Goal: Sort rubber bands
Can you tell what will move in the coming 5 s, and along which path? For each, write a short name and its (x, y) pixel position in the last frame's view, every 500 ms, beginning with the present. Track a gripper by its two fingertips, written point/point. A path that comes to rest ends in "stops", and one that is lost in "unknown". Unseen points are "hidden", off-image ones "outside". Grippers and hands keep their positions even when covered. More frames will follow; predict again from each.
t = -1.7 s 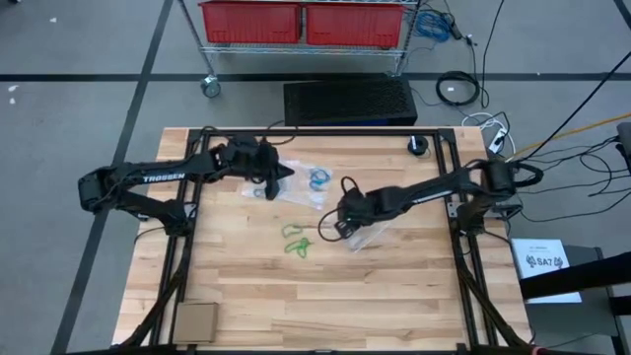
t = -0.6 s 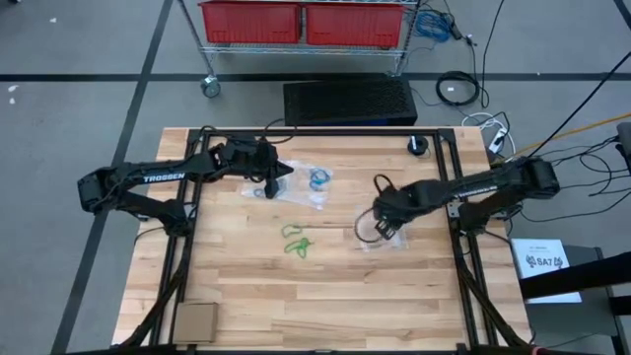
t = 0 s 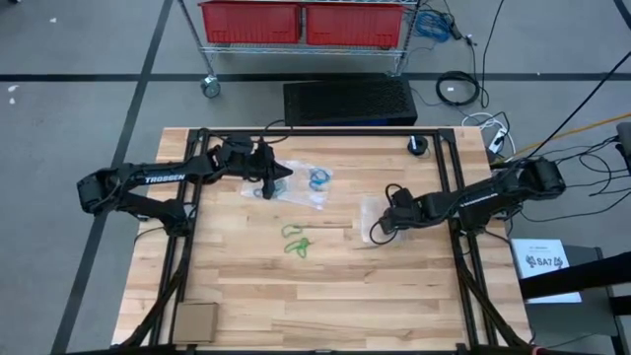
clear plastic zip bag: (380, 218) (356, 207) (346, 199) (343, 194) (341, 191) (339, 193) (337, 195) (335, 198) stops
robot's left gripper: (291, 172)/(292, 173) (301, 179)/(301, 181) (321, 182)/(321, 188) (334, 180)/(334, 185) (333, 180)/(334, 185) (333, 177)/(334, 182) (337, 185)/(337, 185) (335, 195)/(335, 195) (336, 198)/(336, 198) (335, 197)/(335, 197) (331, 189)/(331, 189)
robot's right gripper: (392, 216)/(399, 213) (368, 206)/(368, 205) (358, 188)/(359, 187) (355, 186)/(355, 185) (354, 184)/(355, 183) (350, 188)/(350, 188) (347, 191)/(347, 190) (338, 198)/(340, 191) (333, 200)/(335, 194) (336, 197)/(336, 196) (346, 202)/(346, 201)

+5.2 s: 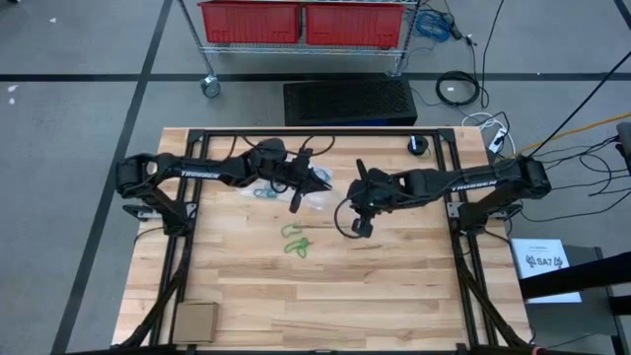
clear plastic zip bag: (331, 199) (328, 201) (322, 208) stops
robot's left gripper: (330, 187)/(330, 187) (326, 185)/(326, 185) (319, 199)/(319, 199) (320, 202)/(320, 202) (320, 202)/(320, 202) (320, 202)/(320, 202) (321, 202)/(321, 202) (321, 200)/(321, 200) (323, 200)/(323, 200) (325, 200)/(325, 200) (318, 201)/(318, 201)
robot's right gripper: (352, 207)/(352, 207) (362, 214)/(363, 213) (362, 223)/(365, 214) (342, 209)/(342, 209) (338, 206)/(338, 206) (334, 208)/(334, 208) (326, 205)/(326, 205) (320, 211)/(324, 201) (319, 201)/(320, 201) (315, 207)/(316, 205) (322, 210)/(327, 197)

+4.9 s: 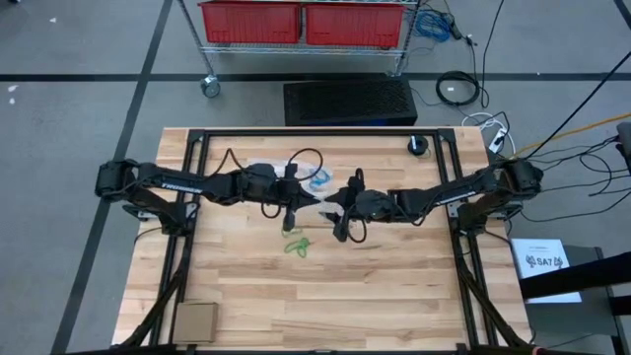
clear plastic zip bag: (320, 211) (317, 208) (305, 194) (299, 188) stops
green rubber band: (292, 231) (292, 231) (292, 231) (292, 231) (292, 231) (292, 231) (294, 224) (301, 206) (307, 189) stops
robot's left gripper: (319, 201)/(319, 201) (314, 199)/(314, 199) (297, 189)/(297, 189) (289, 185)/(289, 185) stops
robot's right gripper: (320, 212)/(325, 200) (332, 207)/(335, 193) (321, 240)/(323, 227) (307, 241)/(310, 232) (309, 236)/(309, 236) (301, 231)/(303, 223) (294, 231)/(295, 225) (305, 219)/(305, 219) (315, 183)/(315, 183) (313, 184)/(313, 184) (307, 190)/(307, 190)

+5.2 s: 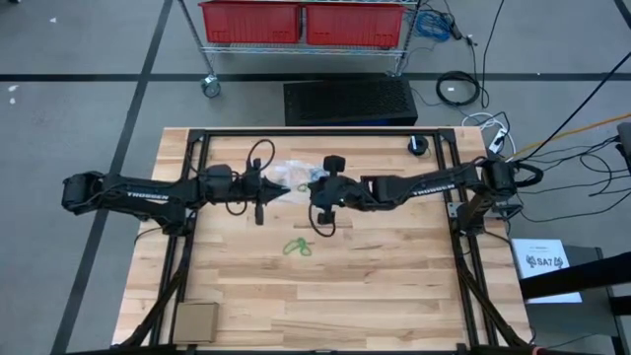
green rubber band: (305, 187) (308, 188) (309, 189) (309, 191) (309, 196) (309, 200) (309, 202) (305, 205) (308, 208) (315, 209) (315, 208)
green rubber band: (304, 248) (304, 248) (304, 248) (304, 243) (308, 221) (312, 199) stops
robot's right gripper: (309, 185)/(309, 184) (313, 195)/(315, 184) (309, 253)/(310, 243) (304, 249)/(307, 242) (309, 241)/(309, 241) (319, 194)/(319, 194) (314, 192)/(314, 192) (307, 198)/(307, 198) (316, 188)/(316, 188) stops

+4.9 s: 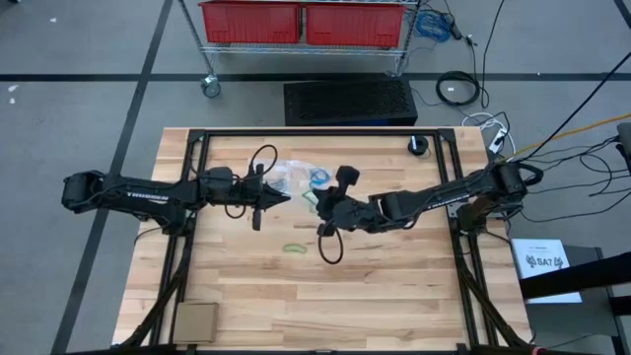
robot's right gripper: (314, 189)/(314, 189) (316, 185)/(316, 185) (311, 193)/(311, 193) (309, 198)/(309, 198) (307, 204)/(307, 204) (308, 203)/(308, 203) (308, 203)/(308, 203) (304, 206)/(304, 206) (304, 203)/(305, 195) (315, 213)/(316, 204) (326, 256)/(327, 247)

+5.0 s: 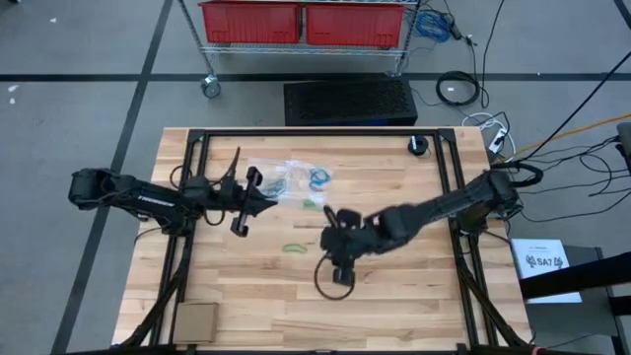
green rubber band: (295, 248) (295, 248) (295, 248) hidden hidden hidden hidden (295, 196) hidden hidden (304, 205)
robot's right gripper: (326, 256)/(327, 247) (300, 255)/(304, 241) (300, 250)/(302, 246) (296, 254)/(296, 254) (287, 224)/(287, 224) (303, 190)/(303, 190) (304, 199)/(304, 199) (304, 193)/(304, 193) (302, 198)/(302, 198) (302, 200)/(302, 200) (310, 211)/(312, 199)

